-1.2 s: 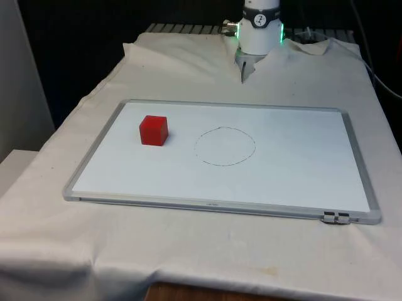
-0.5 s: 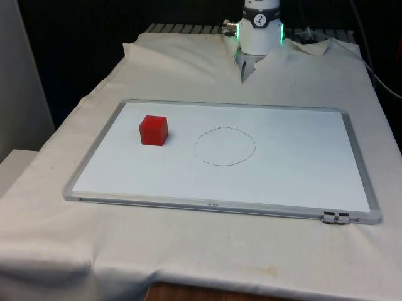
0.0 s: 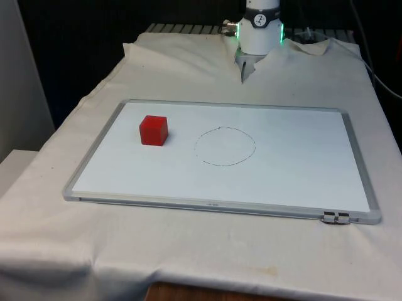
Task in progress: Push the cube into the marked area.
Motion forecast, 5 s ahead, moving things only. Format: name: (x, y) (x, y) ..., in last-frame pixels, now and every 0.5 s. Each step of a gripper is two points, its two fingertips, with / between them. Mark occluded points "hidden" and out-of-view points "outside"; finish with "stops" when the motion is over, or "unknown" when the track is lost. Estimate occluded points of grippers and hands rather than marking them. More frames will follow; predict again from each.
red cube: (154, 130) (154, 130) (154, 130) (154, 130) (154, 130) (154, 130) (154, 130) (155, 131) (161, 133) (174, 135) (191, 136)
gripper: (241, 12)/(244, 12) (214, 34)/(217, 34) (187, 56)/(191, 56) (164, 68)/(168, 68) (142, 82)/(146, 82) (130, 102)/(134, 102) (122, 114)/(126, 114) (129, 123)/(132, 123) (140, 128)/(144, 128) (156, 132)/(159, 133) (173, 137)/(177, 137)

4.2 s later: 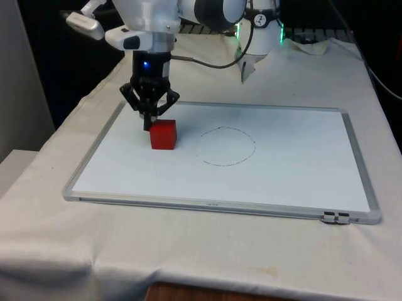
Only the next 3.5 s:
red cube: (163, 134) (181, 135) (198, 137) (208, 137) (213, 136) (217, 136) stops
gripper: (145, 130)/(149, 130) (163, 134)/(166, 134) (180, 138)/(184, 138) (189, 133)/(193, 133) (191, 122)/(195, 122) (194, 111)/(198, 110) (199, 99)/(204, 98) (207, 86)/(212, 85)

